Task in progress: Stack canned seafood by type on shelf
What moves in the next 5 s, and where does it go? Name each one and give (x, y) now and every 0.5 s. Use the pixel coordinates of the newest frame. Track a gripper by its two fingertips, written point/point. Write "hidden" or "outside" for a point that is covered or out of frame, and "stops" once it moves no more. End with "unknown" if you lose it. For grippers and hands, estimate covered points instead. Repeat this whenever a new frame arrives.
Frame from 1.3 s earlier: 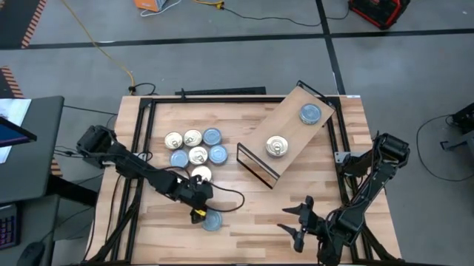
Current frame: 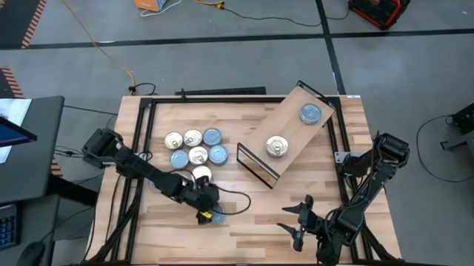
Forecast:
can with blue-grey lid: (216, 214) (215, 208) (214, 202) (213, 197) (213, 196) (213, 195) (215, 197) (216, 199) (217, 200) (219, 200) (223, 194)
robot's left gripper: (215, 201)/(216, 203) (217, 194)/(217, 194) (211, 187)/(211, 187) (214, 185)/(214, 185) (207, 203)/(206, 214) (210, 202)/(206, 208) (209, 206)/(209, 206) (211, 209)/(211, 209) (216, 210)/(214, 217) (208, 202)/(205, 206) (214, 199)/(214, 199)

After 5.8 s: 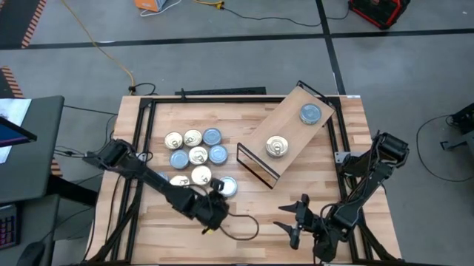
can with blue-grey lid: (227, 187) (227, 186) (227, 185) (224, 184) (214, 193) (213, 199) (214, 195) (212, 192) (212, 192) (235, 201) (249, 207)
robot's left gripper: (226, 199)/(226, 202) (225, 187)/(221, 194) (221, 187)/(218, 192) (214, 192)/(214, 192) (206, 197)/(206, 197) (214, 217)/(214, 218) (223, 195)/(218, 210) (218, 190)/(208, 201) (213, 188)/(208, 192) (235, 195)/(232, 201) (250, 197)/(249, 204)
robot's right gripper: (274, 222)/(279, 208) (274, 223)/(278, 208) (274, 223)/(278, 208) (274, 223)/(278, 208) (274, 223)/(278, 208) (274, 223)/(278, 208) (274, 224)/(278, 209) (274, 224)/(278, 209) (275, 227)/(279, 211) (268, 223)/(271, 206) (263, 222)/(266, 205)

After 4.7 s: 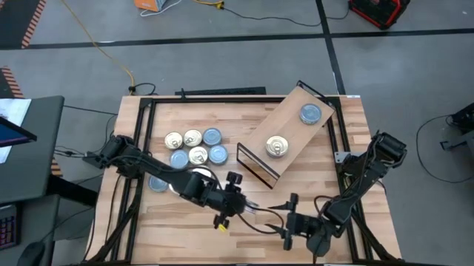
can with blue-grey lid: (247, 206) (251, 207) (255, 208) (262, 204) (277, 181) (295, 153) (317, 124) (314, 114) (313, 108) stops
robot's left gripper: (245, 198)/(243, 205) (251, 197)/(250, 204) (251, 196)/(250, 204) (255, 202)/(253, 210) (252, 190)/(249, 208) (252, 198)/(247, 208) (239, 186)/(235, 198) stops
robot's right gripper: (265, 224)/(268, 207) (262, 220)/(266, 203) (261, 214)/(266, 197) (258, 213)/(261, 200) (270, 203)/(272, 194) (294, 155)/(299, 149) (320, 123)/(325, 121) (319, 115)/(325, 113) (311, 109)/(316, 108) stops

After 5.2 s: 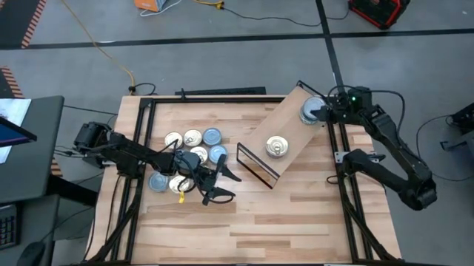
can with gold pull-tab lid: (201, 176) (201, 176) (201, 176) (201, 176) (201, 176) (201, 176) (201, 176) (201, 180) (200, 183) (198, 190) (195, 198)
robot's left gripper: (241, 182)/(236, 195) (241, 181)/(236, 194) (240, 182)/(234, 194) (221, 177)/(216, 189) (211, 167)/(209, 180) (202, 176)/(200, 188) (203, 179)/(199, 187) (200, 187)/(198, 189) (196, 193)/(196, 193) (190, 197)/(190, 197) (185, 208)/(185, 208)
robot's right gripper: (310, 112)/(316, 113) (313, 113)/(321, 115) (315, 115)/(324, 117) (320, 128)/(326, 126) (306, 123)/(306, 113) (278, 136)/(281, 120) (272, 155)/(278, 138) (266, 175)/(272, 158) (259, 182)/(265, 165) stops

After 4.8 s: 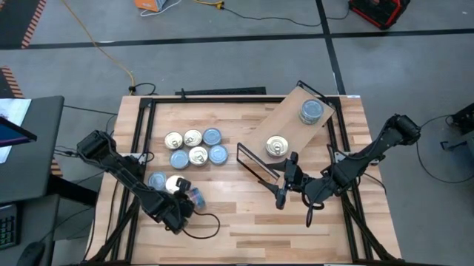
can with gold pull-tab lid: (195, 198) (195, 198) hidden hidden hidden hidden (239, 178) (251, 145) (260, 140) (266, 142) (267, 144)
robot's left gripper: (187, 199)/(187, 199) (191, 216)/(190, 220) (204, 198)/(196, 213) (200, 194)/(187, 204) (194, 190)/(187, 195) (206, 191)/(201, 199) (239, 172)/(237, 182) (249, 142)/(248, 151) (260, 145)/(259, 152) (264, 141)/(262, 148) (265, 141)/(262, 150)
robot's right gripper: (259, 182)/(265, 166) (259, 184)/(265, 167) (266, 197)/(270, 180) (273, 199)/(278, 182) (273, 200)/(278, 182) (278, 200)/(284, 182) (281, 192)/(288, 176) (270, 195)/(274, 178) (279, 186)/(281, 167) (278, 160)/(286, 145) (271, 160)/(281, 140)

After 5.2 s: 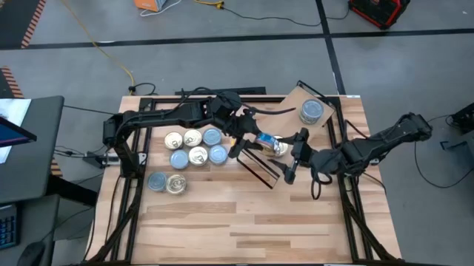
can with gold pull-tab lid: (267, 143) (267, 143) (273, 142) (280, 144) stops
robot's left gripper: (266, 139)/(262, 148) (264, 141)/(261, 150) (263, 126)/(259, 143) (261, 146)/(257, 161) (247, 160)/(246, 173) (244, 157)/(243, 170) (243, 158)/(241, 171) (242, 158)/(241, 171) (216, 159)/(214, 171) (201, 164)/(200, 177) (200, 155)/(198, 166)
robot's right gripper: (268, 159)/(276, 139) (267, 153)/(272, 139) (275, 150)/(279, 139) (285, 150)/(289, 141) (283, 147)/(287, 141) (278, 149)/(281, 144) (280, 145)/(285, 141) (286, 149)/(293, 144) (293, 145)/(299, 136) (286, 156)/(292, 138) (285, 159)/(291, 140)

